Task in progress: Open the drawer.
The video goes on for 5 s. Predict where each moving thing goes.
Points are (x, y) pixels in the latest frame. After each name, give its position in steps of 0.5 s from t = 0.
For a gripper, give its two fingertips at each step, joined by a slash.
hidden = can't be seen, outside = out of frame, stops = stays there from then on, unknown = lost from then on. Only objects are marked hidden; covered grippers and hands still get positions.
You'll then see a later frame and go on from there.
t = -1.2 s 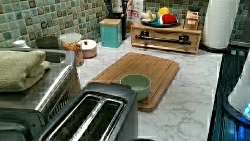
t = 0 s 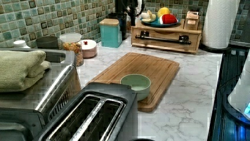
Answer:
black robot gripper: (123, 30)/(134, 23) (134, 33)/(141, 26) (143, 35)/(146, 28) (148, 36)/(148, 29) (149, 37)/(150, 30) (153, 45)/(154, 36) (152, 47)/(154, 38) (151, 50)/(153, 40) (152, 51)/(154, 41) (153, 53)/(154, 42) (145, 59)/(148, 48)

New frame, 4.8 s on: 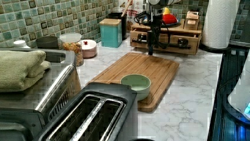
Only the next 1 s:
wooden drawer with black handle: (164, 41) (161, 46) (159, 48)
black robot gripper: (150, 55)/(152, 44) (142, 65)/(145, 53) (138, 69)/(142, 57)

